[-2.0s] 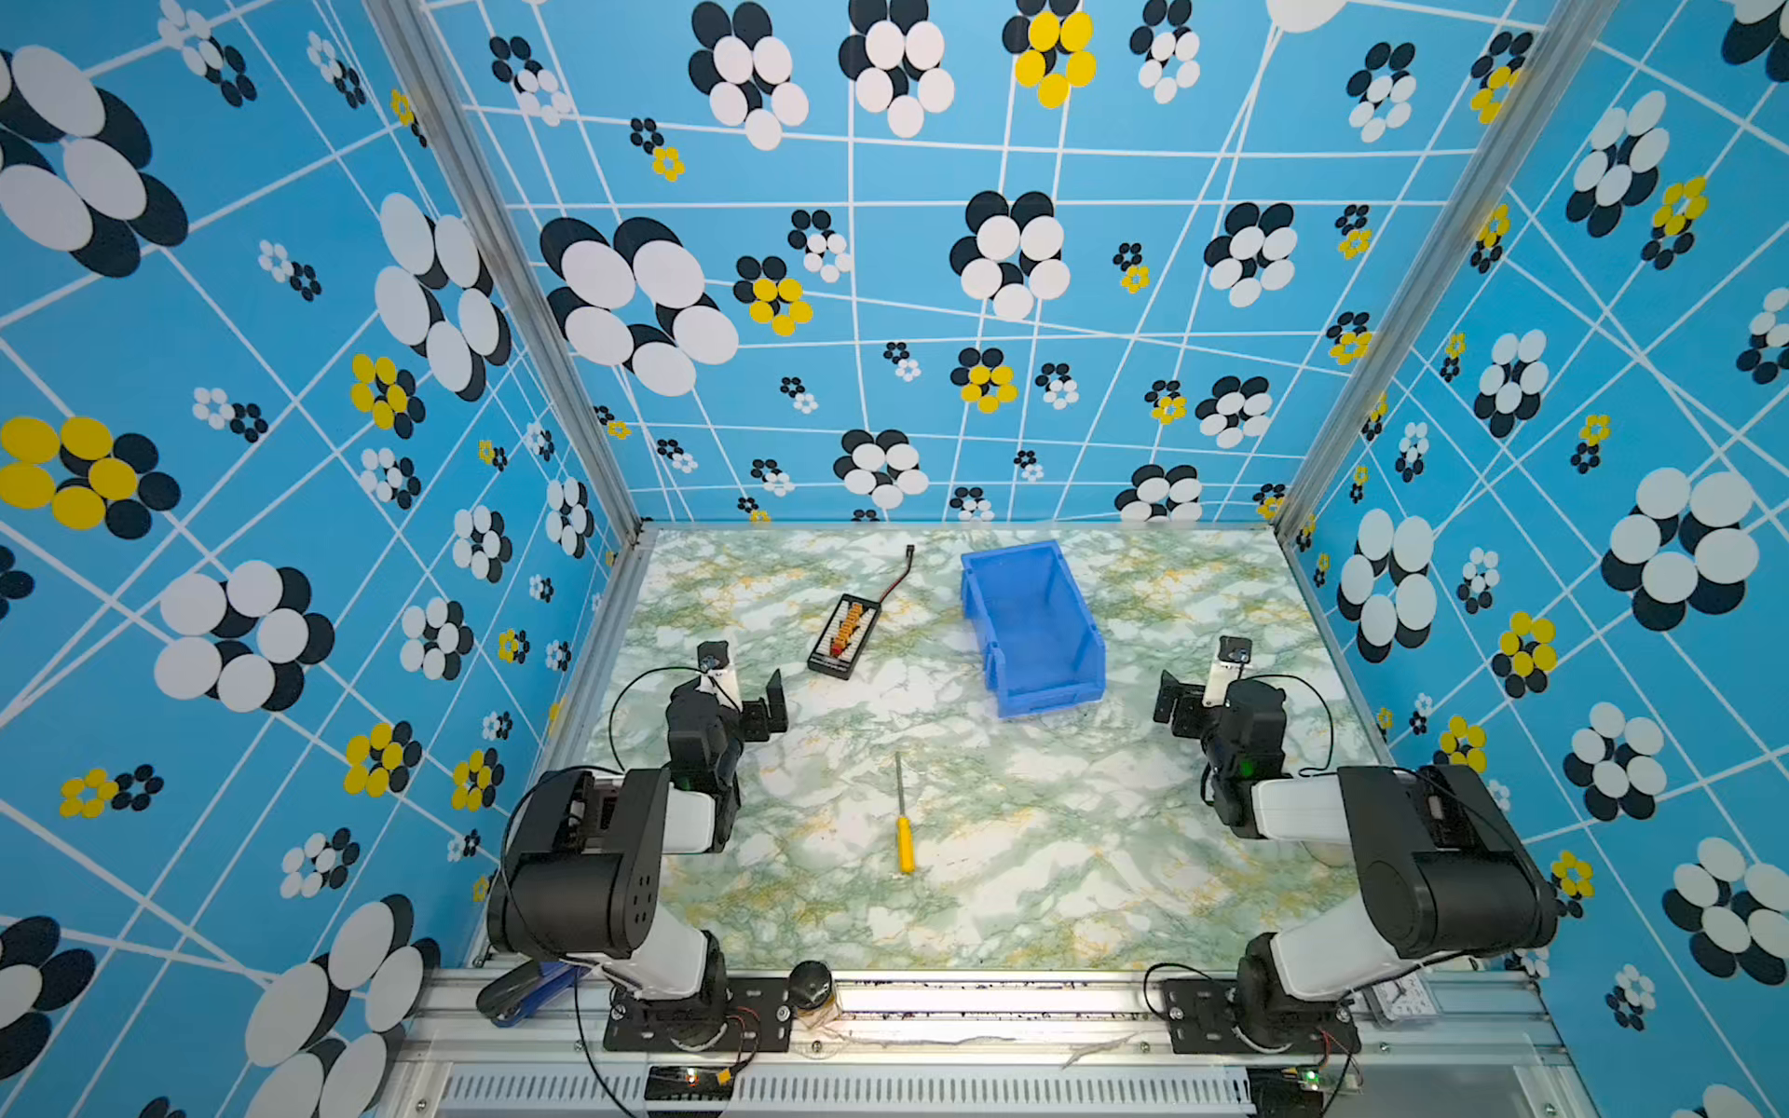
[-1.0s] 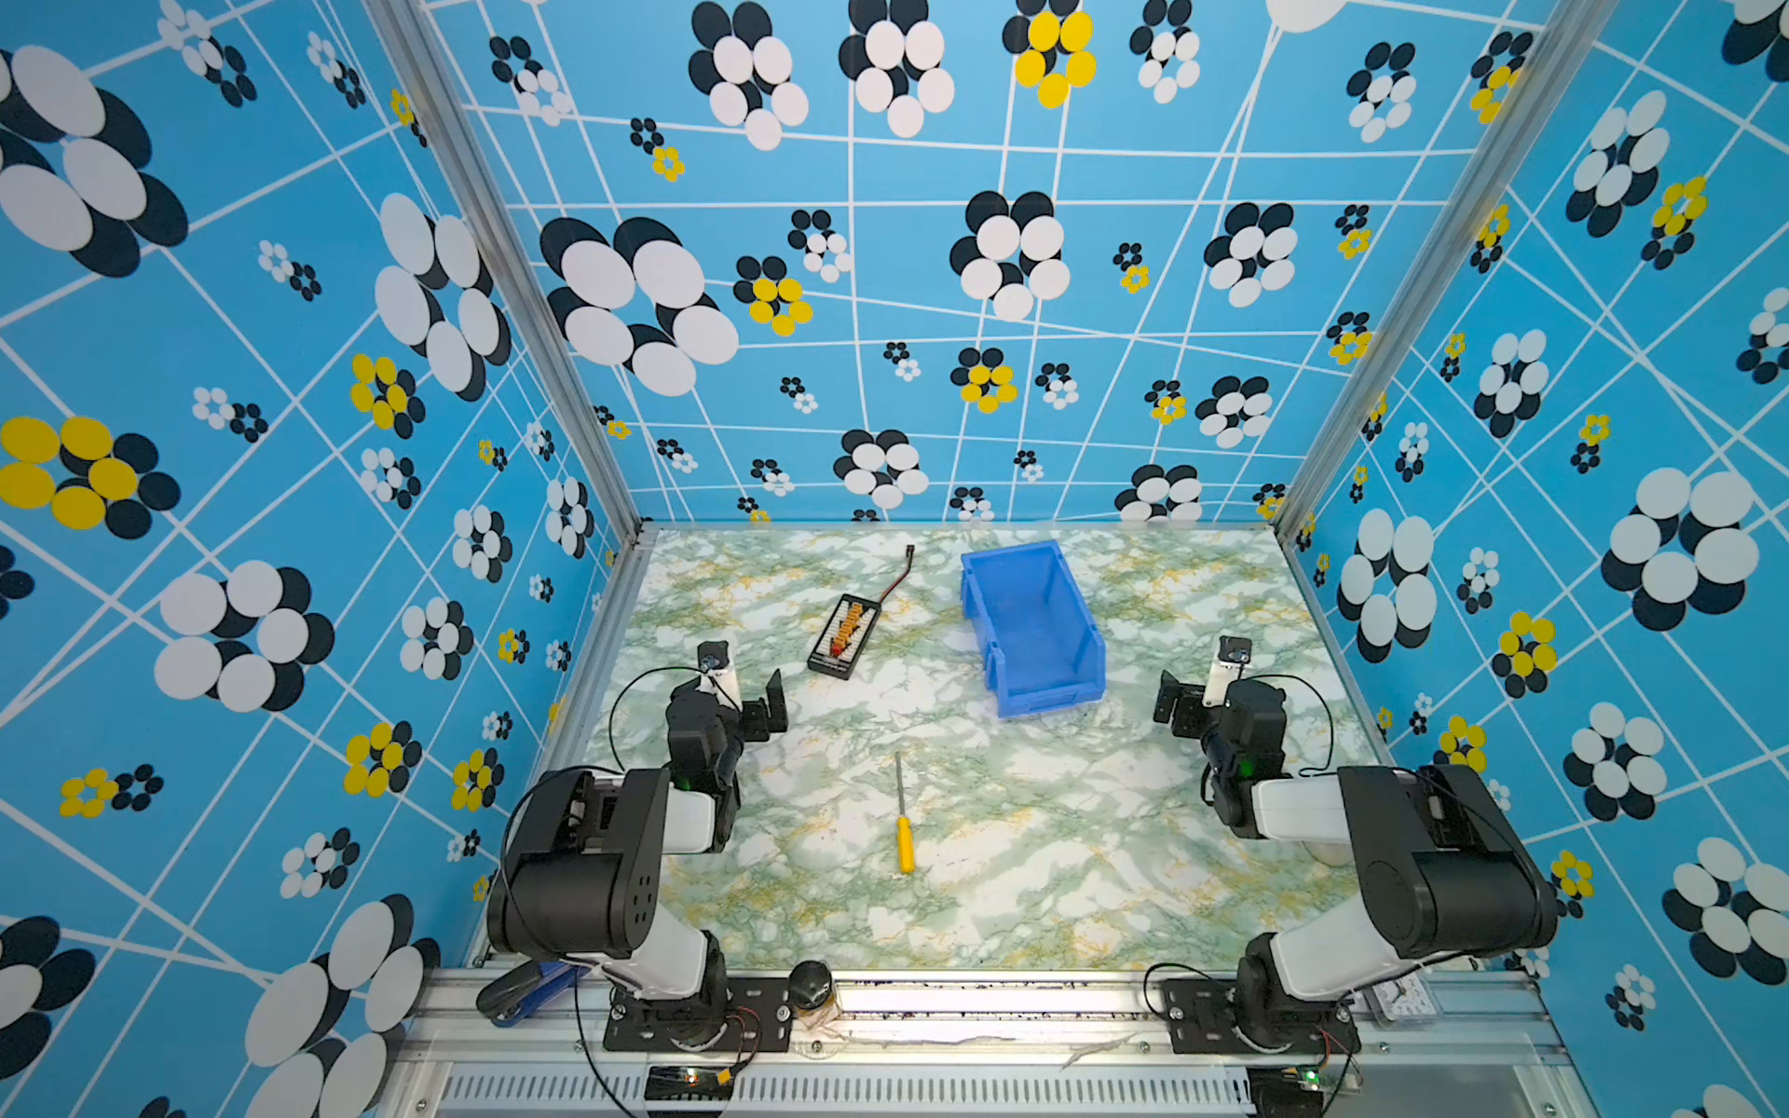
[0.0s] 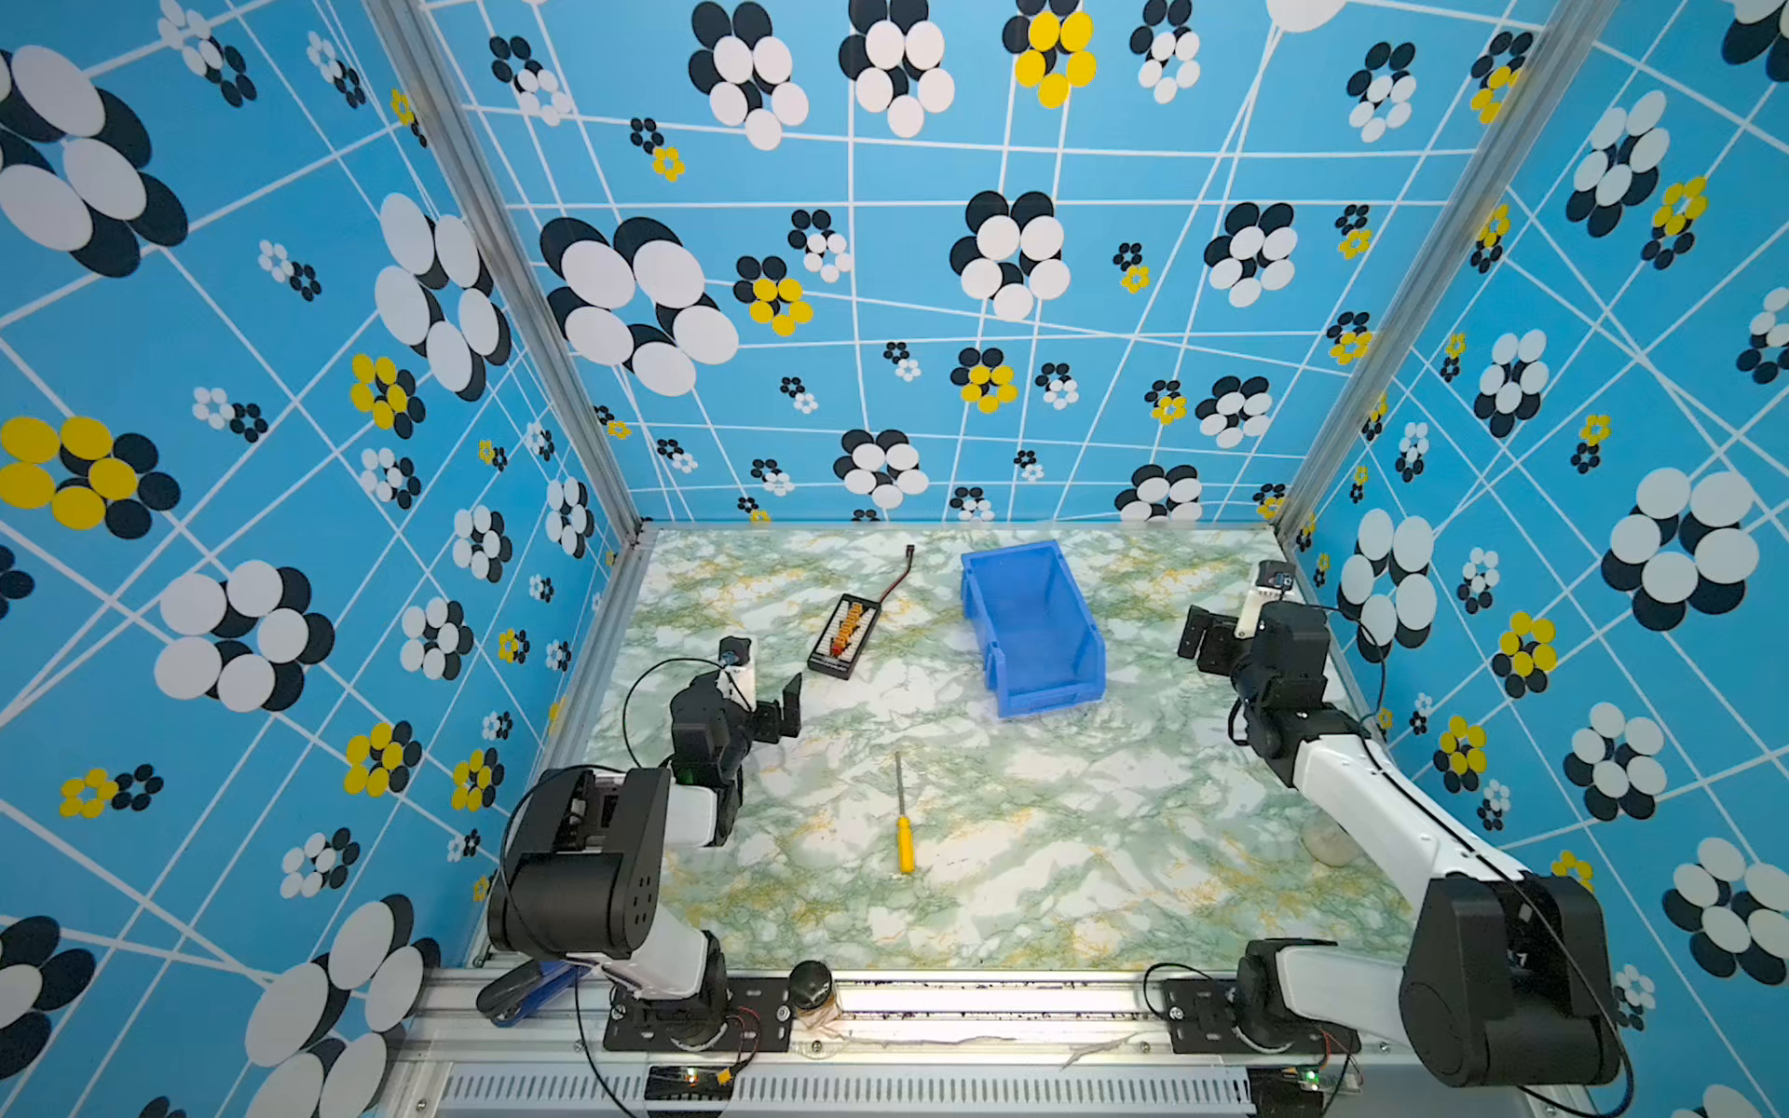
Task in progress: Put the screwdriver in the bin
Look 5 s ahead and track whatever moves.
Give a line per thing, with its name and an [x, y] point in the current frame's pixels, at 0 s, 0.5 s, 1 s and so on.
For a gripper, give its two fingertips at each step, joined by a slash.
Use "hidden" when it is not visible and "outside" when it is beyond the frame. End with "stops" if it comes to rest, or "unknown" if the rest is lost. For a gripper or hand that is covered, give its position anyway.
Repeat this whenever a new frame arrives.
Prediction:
left gripper: [800, 729]/[802, 679] [805, 665]/[813, 618] [781, 615]/[790, 565] [778, 614]/[783, 562] [780, 612]/[783, 562] [782, 615]/[785, 562] [783, 615]/[786, 562] [779, 615]/[784, 562] [778, 616]/[785, 563] [780, 618]/[788, 564] [799, 629]/[813, 579]
right gripper: [1177, 654]/[1191, 609] [1090, 707]/[1087, 657] [967, 814]/[954, 767] [910, 855]/[892, 813] [903, 866]/[881, 826] [911, 864]/[886, 833] [909, 858]/[891, 836] [906, 852]/[890, 830] [932, 803]/[916, 777] [975, 724]/[961, 693] [1042, 657]/[1034, 626]

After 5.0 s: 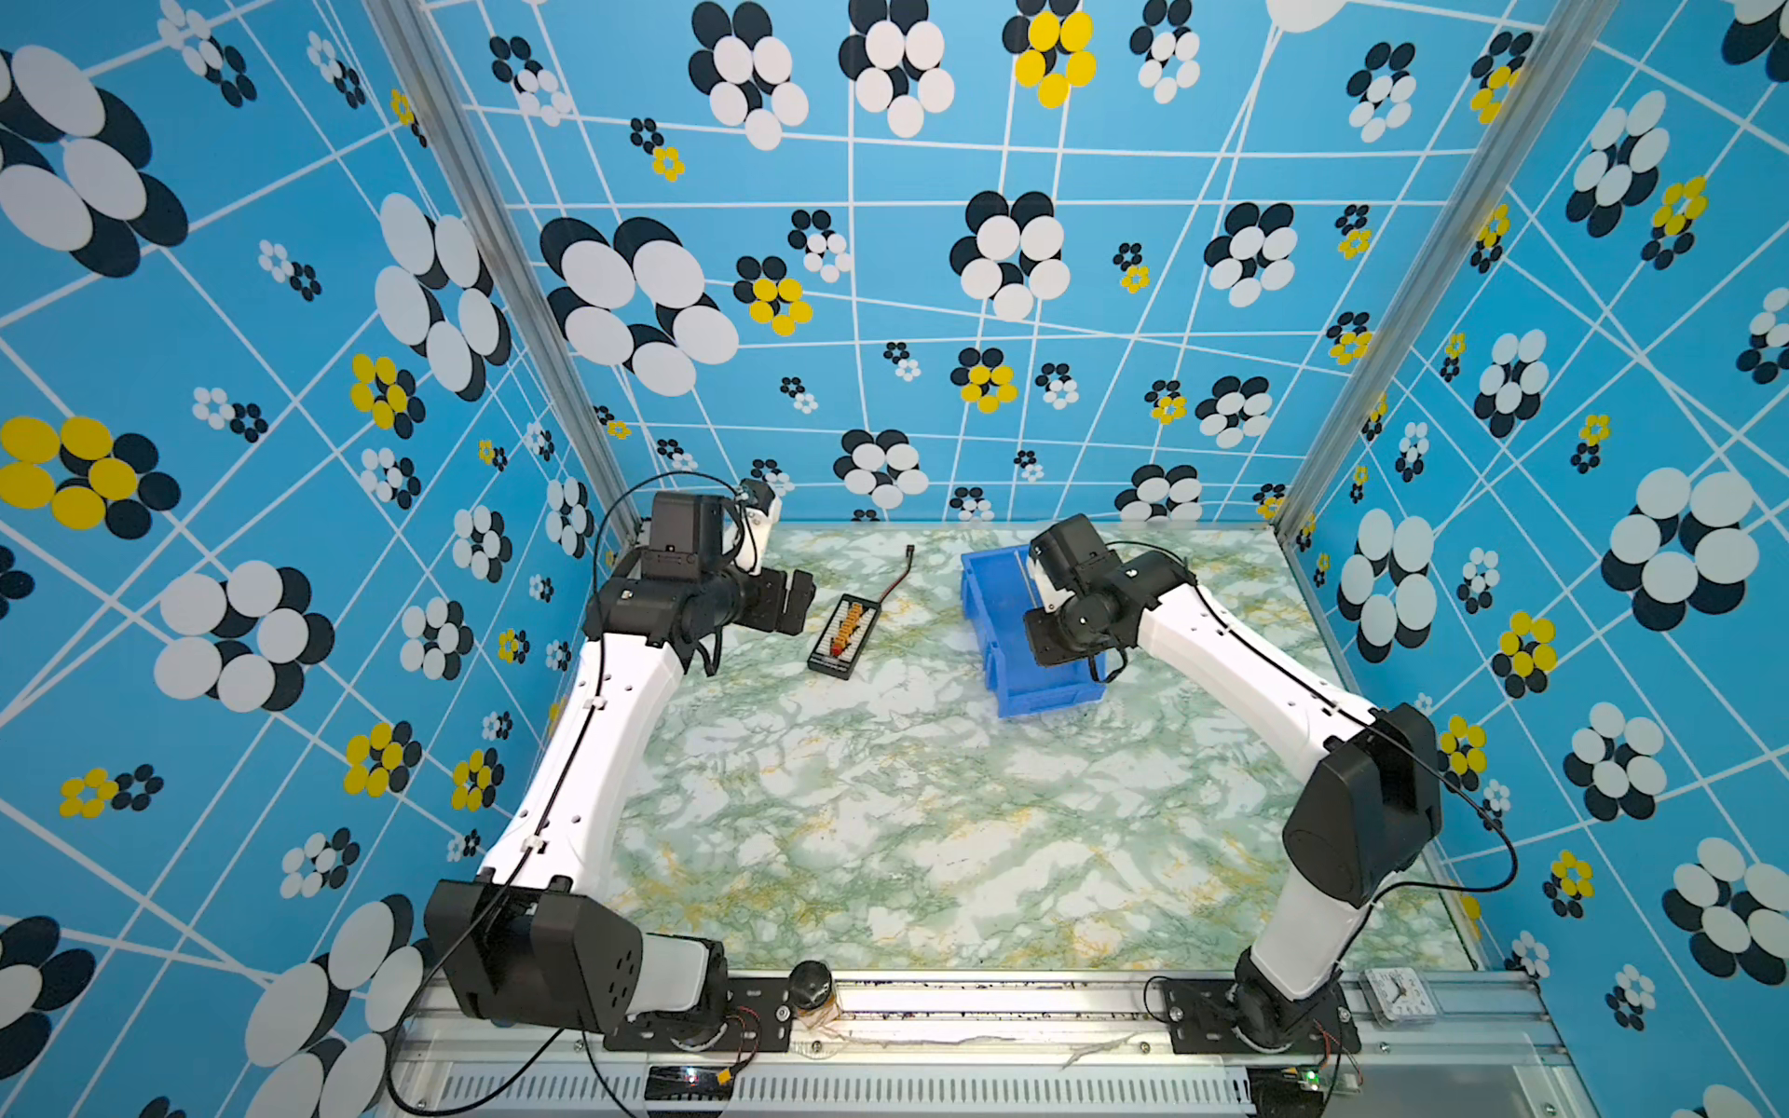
left gripper: [800, 629]/[813, 579] [827, 661]/[851, 614] [833, 671]/[858, 623] [841, 676]/[869, 632] [844, 676]/[872, 634] [836, 665]/[858, 612] [780, 643]/[784, 594] [753, 676]/[744, 629] [771, 718]/[765, 671] [788, 727]/[782, 675] [789, 722]/[783, 671]
right gripper: [1043, 657]/[1034, 626] [1033, 650]/[1023, 621] [1026, 659]/[1013, 631] [1023, 665]/[1006, 643] [1026, 665]/[1001, 637] [1029, 620]/[1020, 576] [1087, 641]/[1085, 591] [1141, 676]/[1147, 630] [1171, 711]/[1183, 669] [1163, 718]/[1175, 674] [1158, 716]/[1169, 671]

